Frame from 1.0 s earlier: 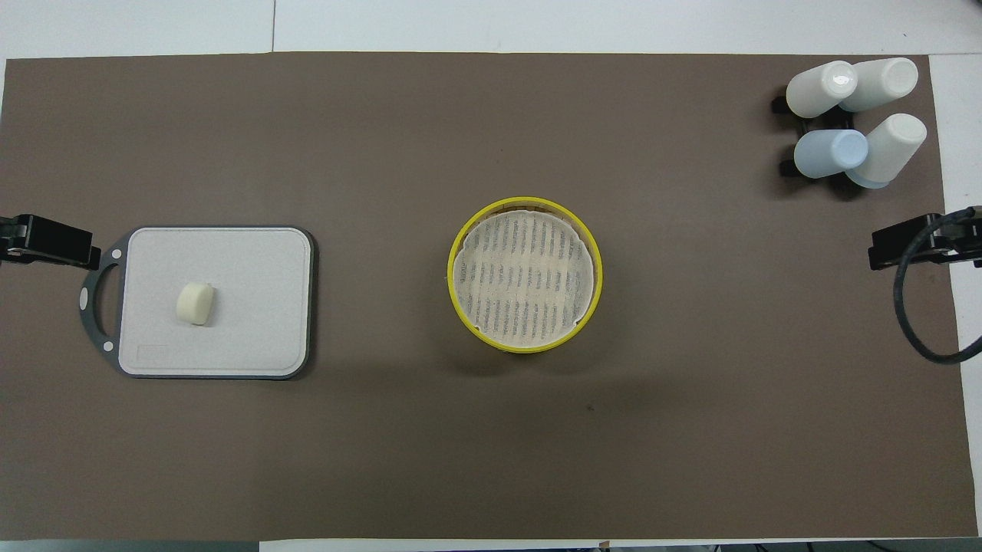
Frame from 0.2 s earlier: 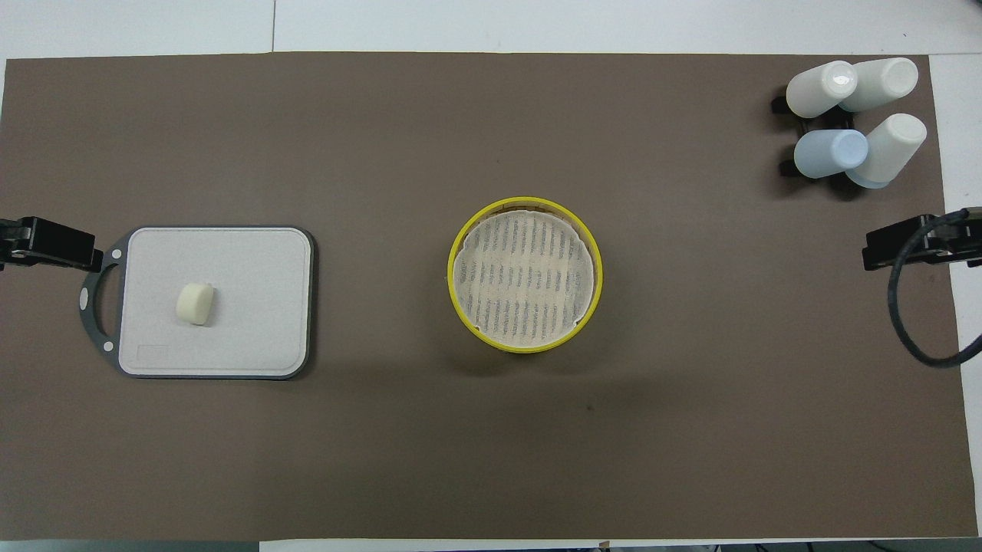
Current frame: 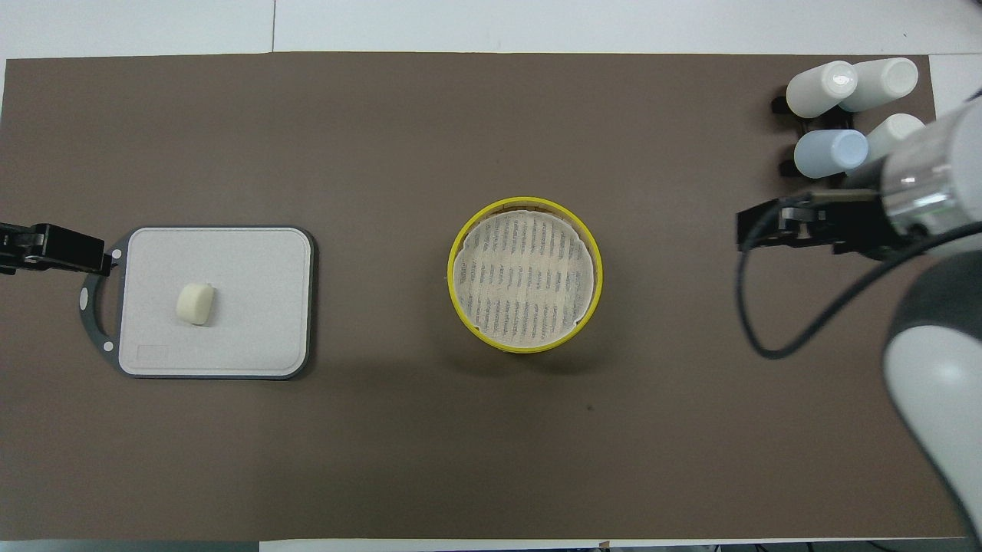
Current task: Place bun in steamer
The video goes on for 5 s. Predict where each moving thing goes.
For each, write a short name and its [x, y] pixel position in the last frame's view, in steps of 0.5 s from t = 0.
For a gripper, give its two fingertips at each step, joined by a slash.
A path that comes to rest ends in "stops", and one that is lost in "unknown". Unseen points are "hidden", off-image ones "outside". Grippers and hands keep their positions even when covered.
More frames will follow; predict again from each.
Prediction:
white bun: [195, 304] [195, 304] [195, 304] [195, 304] [191, 291] [200, 254] [273, 236] hidden hidden [491, 282] [491, 282]
yellow-rimmed woven steamer lid: [525, 274] [525, 274] [525, 274] [525, 274] [528, 274] [576, 263] [729, 228] [815, 224] [841, 222] [798, 219] hidden
robot's left gripper: [100, 265]/[11, 264] [171, 308]/[105, 297] [220, 318]/[168, 303] [216, 313]/[179, 302] [198, 296]/[190, 294] [195, 254]/[184, 253] [393, 248]/[384, 251] [502, 276]/[493, 279] [513, 279]/[492, 284] [493, 262]/[436, 281] [290, 239]/[216, 264]
robot's right gripper: [829, 243]/[742, 240] [544, 265]/[476, 259] [500, 279]/[438, 276] [494, 279]/[440, 276] [455, 279]/[447, 278] [498, 256]/[493, 256] [697, 236]/[690, 237] [747, 249]/[741, 251] [753, 252]/[747, 254] [731, 238]/[725, 239] [540, 240]/[533, 240]

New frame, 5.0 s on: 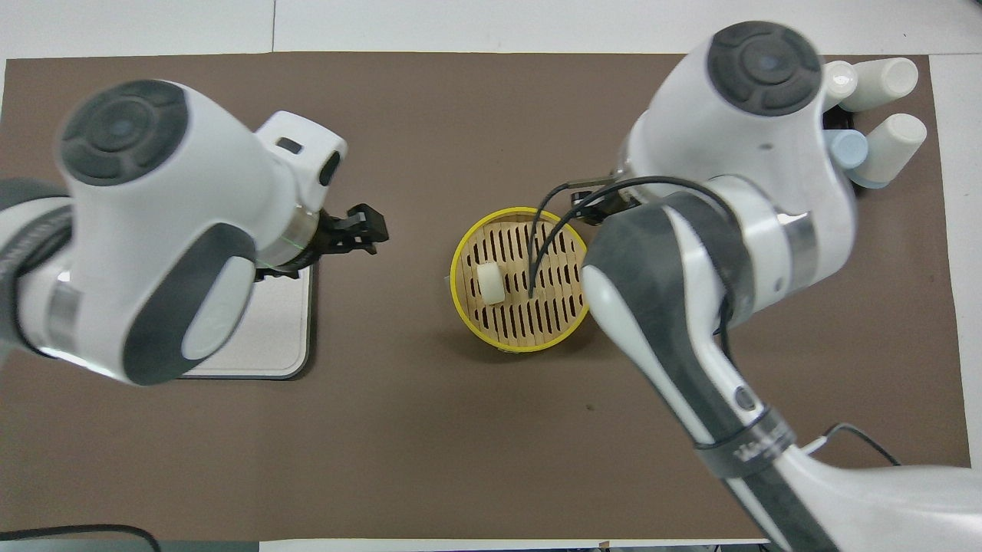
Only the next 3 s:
robot's left gripper: [316, 240]/[243, 264] [131, 257]/[43, 265] [106, 281]/[13, 287] [110, 269]/[23, 277] [112, 266]/[25, 274] stops
robot's right gripper: [560, 234]/[554, 234] [463, 272]/[457, 272] [451, 271]/[446, 271] [460, 276]/[439, 275] [558, 239]/[491, 232] [836, 247]/[751, 231] [881, 266]/[797, 255]

